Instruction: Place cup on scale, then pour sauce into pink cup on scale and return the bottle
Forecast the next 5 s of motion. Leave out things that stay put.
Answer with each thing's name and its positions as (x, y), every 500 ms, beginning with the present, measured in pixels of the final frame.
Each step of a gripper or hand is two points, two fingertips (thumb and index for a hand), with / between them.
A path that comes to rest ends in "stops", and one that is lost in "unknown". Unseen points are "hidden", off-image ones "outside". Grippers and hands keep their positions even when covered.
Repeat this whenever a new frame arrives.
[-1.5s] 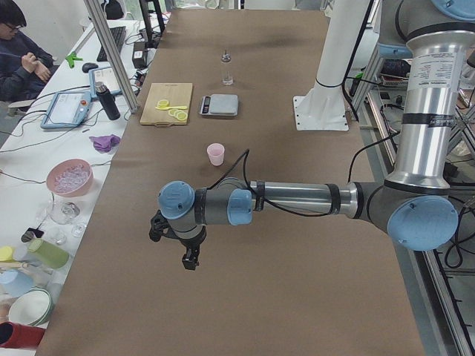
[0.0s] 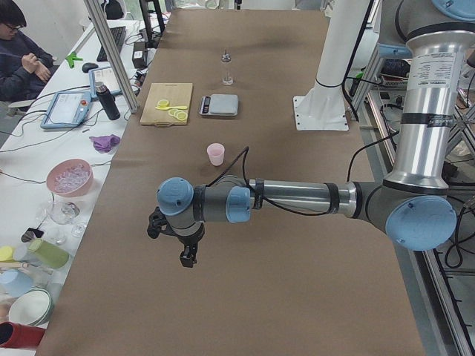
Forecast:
pink cup: (216, 154) (216, 154) (216, 154) (216, 154) hidden hidden hidden (216, 153) (216, 151) (215, 148) (214, 129)
left gripper: (187, 266)/(190, 263) (176, 259)/(179, 255) (166, 251)/(169, 248) (155, 244)/(158, 240) (168, 208)/(171, 204) (182, 180)/(185, 177) (198, 170)/(201, 166) (209, 162)/(211, 159) (211, 158)/(212, 155) (213, 154)/(214, 151) (212, 132)/(213, 129)
human hand on the right: (49, 73)/(47, 81) (49, 73)/(47, 81) (49, 73)/(47, 81) (49, 73)/(47, 81) (49, 73)/(47, 81) (50, 73)/(47, 81) (50, 73)/(47, 81) (47, 69)/(45, 76) (40, 59)/(40, 65) (34, 50)/(34, 55) (25, 41)/(24, 41)

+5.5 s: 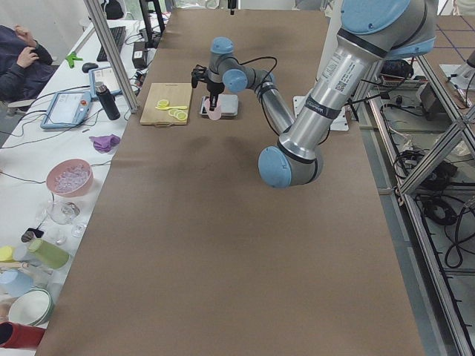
pink cup: (213, 109) (216, 101) (218, 93) (220, 94) stops
left gripper: (212, 111)/(213, 108) (215, 102)/(216, 99) (218, 94)/(219, 91) (220, 94)/(221, 91) (222, 95)/(223, 92) (221, 94)/(222, 90) (220, 93)/(222, 89) (202, 108)/(212, 103) (182, 139)/(199, 131) (155, 206)/(181, 188) (143, 250)/(170, 230)
right gripper: (231, 15)/(233, 15) (231, 15)/(233, 15) (231, 15)/(233, 15) (231, 15)/(233, 15) (231, 15)/(233, 15) (230, 15)/(233, 15) (230, 15)/(233, 15) (225, 13)/(231, 16) (222, 13)/(230, 18) (221, 17)/(231, 22) (221, 25)/(233, 30)
human hand on the left: (34, 48)/(39, 56) (36, 73)/(39, 79) (37, 96)/(39, 100) outside outside outside outside outside outside outside outside
human hand on the right: (16, 32)/(15, 27) (17, 28)/(15, 24) (17, 24)/(15, 20) (10, 16)/(9, 11) (5, 11)/(4, 4) (5, 16)/(3, 10) (6, 22)/(1, 15) (4, 24)/(1, 18) stops

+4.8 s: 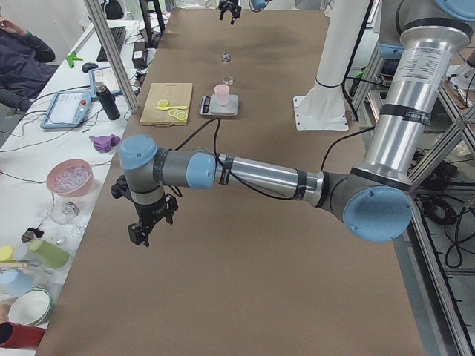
left gripper: (140, 245)/(170, 222) (147, 257)/(170, 241) (155, 269)/(170, 260) (162, 278)/(170, 274) stops
right gripper: (220, 19)/(232, 24) (222, 34)/(234, 38) (223, 48)/(237, 52) (223, 60)/(238, 64) (221, 64)/(236, 69) (221, 67)/(236, 72) (222, 70)/(237, 74) (222, 71)/(237, 75) stops

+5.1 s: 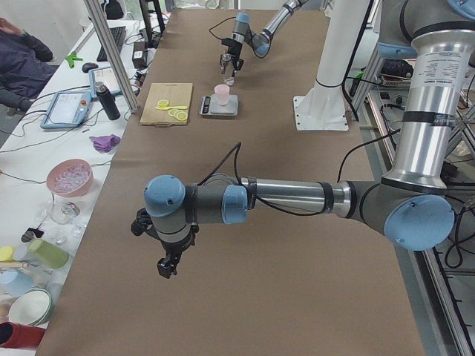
clear glass sauce bottle: (228, 69) (222, 63) (217, 58) (214, 54) (214, 53) (214, 51) (215, 51) (217, 53) (220, 54) (220, 57) (221, 60)
left gripper: (164, 277)/(171, 273) (176, 274)/(181, 270) (189, 272)/(191, 268) (195, 271)/(196, 267) (196, 271)/(197, 267) (198, 272)/(198, 268) (199, 273)/(200, 269) (201, 275)/(202, 271) (203, 278)/(203, 273) (204, 279)/(205, 275) (206, 281)/(207, 277)
right gripper: (223, 73)/(233, 76) (218, 67)/(228, 70) (213, 61)/(223, 64) (211, 57)/(220, 61) (210, 55)/(220, 59) (210, 53)/(220, 57) (211, 52)/(221, 57) (213, 53)/(222, 57) (215, 54)/(224, 58) (216, 58)/(225, 61) (216, 61)/(225, 64)

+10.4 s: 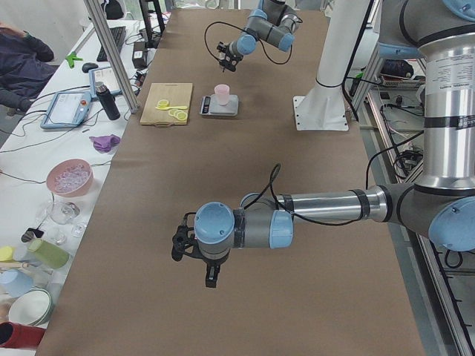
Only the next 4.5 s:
clear glass sauce bottle: (226, 62) (224, 53) (222, 44) stops
right gripper: (222, 64)/(231, 67) (220, 54)/(229, 58) (217, 45)/(227, 50) stops

